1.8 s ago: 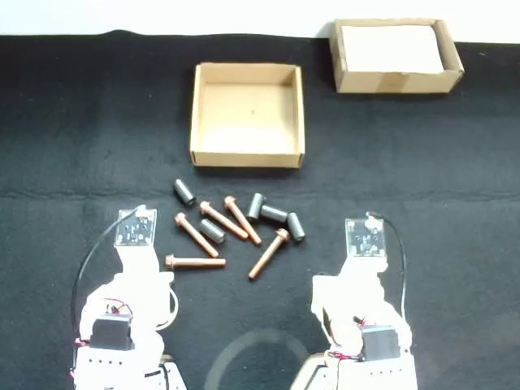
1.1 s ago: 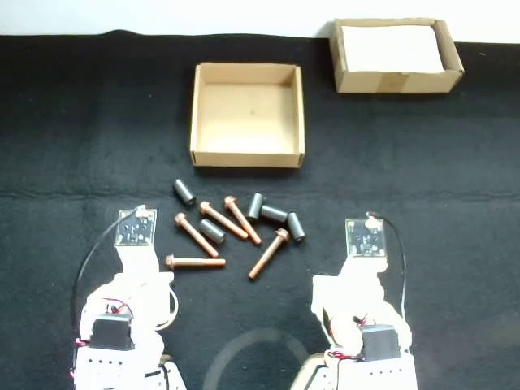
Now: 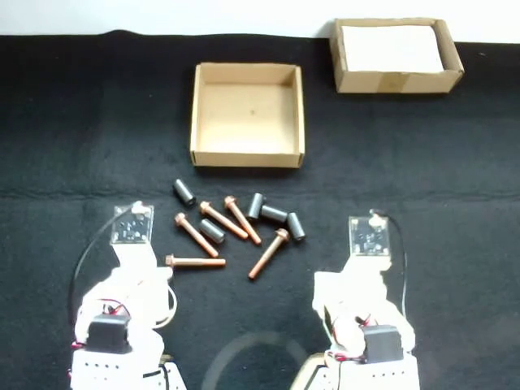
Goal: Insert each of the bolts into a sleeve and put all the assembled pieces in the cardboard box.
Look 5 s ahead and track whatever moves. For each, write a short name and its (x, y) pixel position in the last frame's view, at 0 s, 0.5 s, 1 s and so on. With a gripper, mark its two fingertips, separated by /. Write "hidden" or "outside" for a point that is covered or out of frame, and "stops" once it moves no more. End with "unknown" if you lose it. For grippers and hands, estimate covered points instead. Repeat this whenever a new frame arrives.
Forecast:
black sleeve: (274, 214) (274, 214) (274, 214) (274, 214) (274, 214) (274, 213) (274, 211) (274, 209) (274, 205) stops
left gripper: (145, 271)/(150, 271) (141, 251)/(147, 251) (136, 232)/(143, 232) (136, 210)/(143, 210) (149, 208)/(157, 208) (151, 209)/(158, 209) (152, 212)/(160, 212) (162, 217)/(171, 216) (170, 224)/(188, 217) (170, 227)/(193, 217) (170, 227)/(193, 216)
right gripper: (336, 275)/(329, 275) (338, 256)/(330, 255) (339, 236)/(331, 236) (340, 214)/(328, 216) (316, 220)/(295, 225) (307, 225)/(281, 231) (308, 224)/(282, 230) (309, 223)/(290, 228) (314, 208)/(299, 212) (320, 198)/(305, 201) (324, 197)/(309, 200)

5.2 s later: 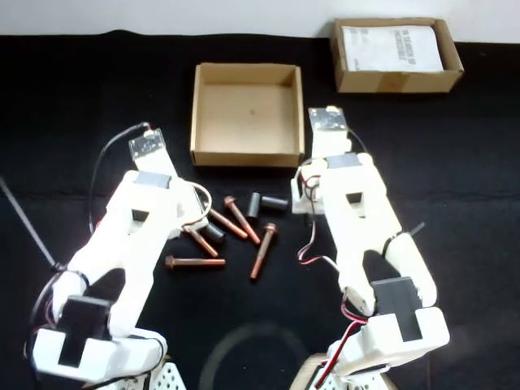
copper bolt: (196, 234) (194, 235) (191, 237) (188, 181) (207, 154) (233, 137) (236, 151) (238, 165) (240, 179) (243, 192) (250, 200)
copper bolt: (195, 262) (195, 262) (192, 271) stops
black sleeve: hidden hidden hidden hidden hidden (265, 214) (261, 215) (256, 216) (252, 218) (252, 218) hidden
left gripper: (170, 227)/(193, 216) (175, 236)/(200, 223) (180, 233)/(194, 227) (179, 174)/(191, 170) (199, 145)/(213, 144) (224, 128)/(240, 131) (226, 141)/(242, 144) (227, 154)/(244, 157) (228, 167)/(245, 170) (231, 180)/(249, 181) (235, 188)/(283, 201)
right gripper: (326, 197)/(310, 200) (342, 194)/(327, 196) (341, 194)/(326, 196) (350, 166)/(334, 165) (318, 179)/(299, 183) (274, 204)/(253, 214) (269, 206)/(250, 218) (265, 208)/(246, 221) (260, 210)/(242, 224) (261, 207)/(243, 224) (263, 205)/(245, 222)

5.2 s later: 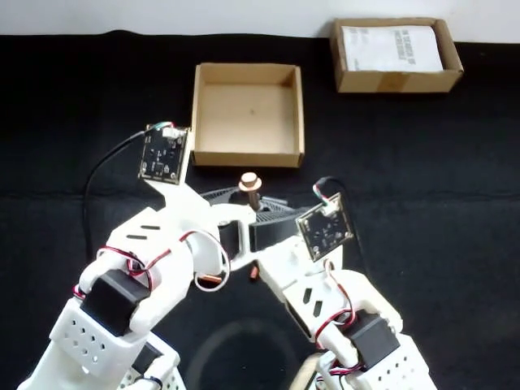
copper bolt: (254, 202) (266, 214) (314, 169) hidden hidden hidden (289, 132) stops
black sleeve: hidden (266, 213) (314, 165) hidden hidden hidden hidden (288, 128) stops
left gripper: (238, 189)/(305, 210) (236, 180)/(307, 220) (180, 182)/(238, 179) (123, 221)/(134, 219) (122, 234)/(130, 232) (128, 251)/(136, 249) (116, 227)/(124, 224) (107, 235)/(115, 231) (109, 240)/(117, 236) stops
right gripper: (264, 205)/(246, 222) (276, 197)/(254, 210) (324, 158)/(300, 161) (304, 119)/(287, 122) (296, 128)/(280, 131) (292, 115)/(271, 120) (297, 106)/(275, 113) (303, 171)/(296, 190) (288, 192)/(286, 216) (278, 195)/(276, 217) (275, 196)/(273, 214)

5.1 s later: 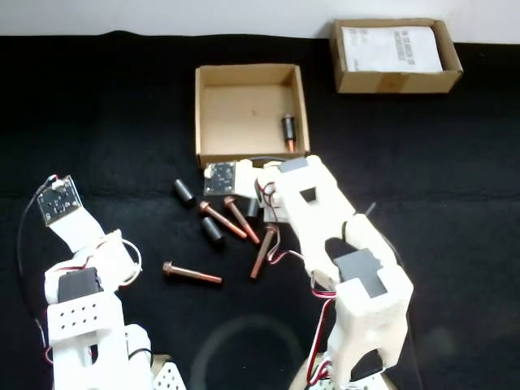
copper bolt: (192, 273) (192, 273) (192, 273) (192, 273) (192, 273) (192, 273) (192, 273) (192, 273) (191, 280) (191, 298) (194, 312)
left gripper: (109, 241)/(117, 236) (110, 243)/(118, 239) (106, 242)/(114, 238) (93, 238)/(101, 234) (80, 245)/(88, 239) (104, 252)/(120, 244) (160, 254)/(193, 257) (179, 248)/(208, 271) (183, 260)/(187, 286) (182, 281)/(184, 301) (186, 298)/(191, 317)
right gripper: (275, 197)/(273, 214) (275, 193)/(273, 209) (284, 179)/(279, 193) (306, 164)/(297, 176) (325, 163)/(315, 175) (338, 162)/(329, 173) (342, 162)/(332, 174) (345, 163)/(335, 175) (347, 163)/(337, 175) (347, 165)/(337, 176) (348, 169)/(338, 180)

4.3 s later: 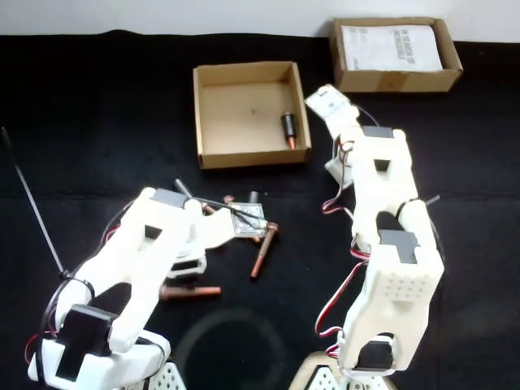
copper bolt: (189, 292) (193, 306) (196, 321) (197, 323) (195, 316) (195, 298) (190, 276) (178, 265) (180, 228) (166, 232) (165, 237)
left gripper: (180, 274)/(181, 294) (184, 291)/(188, 311) (188, 308)/(195, 327) (188, 313)/(196, 331) (187, 309)/(193, 326) (187, 292)/(190, 307) (181, 269)/(180, 284) (169, 258)/(167, 273) (171, 222)/(172, 237) (154, 223)/(162, 236) (141, 204)/(152, 214)

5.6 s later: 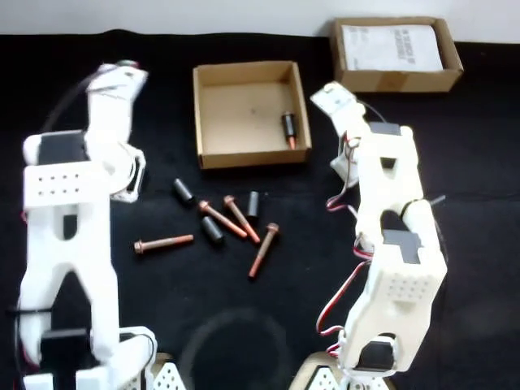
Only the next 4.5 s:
copper bolt: (163, 243) (163, 243) (163, 243) (163, 243) (163, 245) (160, 242) (149, 207) (151, 146) (174, 132) (207, 142)
left gripper: (125, 181)/(141, 187) (130, 204)/(145, 204) (135, 228)/(149, 220) (141, 251)/(153, 237) (144, 250)/(154, 238) (145, 243)/(153, 233) (136, 206)/(146, 197) (140, 141)/(155, 134) (164, 125)/(182, 122) (197, 132)/(215, 130)
right gripper: (352, 163)/(342, 174) (353, 161)/(343, 172) (353, 159)/(344, 171) (354, 158)/(344, 169) (356, 148)/(346, 159) (357, 142)/(347, 152) (361, 145)/(349, 154) (368, 140)/(351, 145) (308, 180)/(290, 190) (270, 207)/(252, 219)

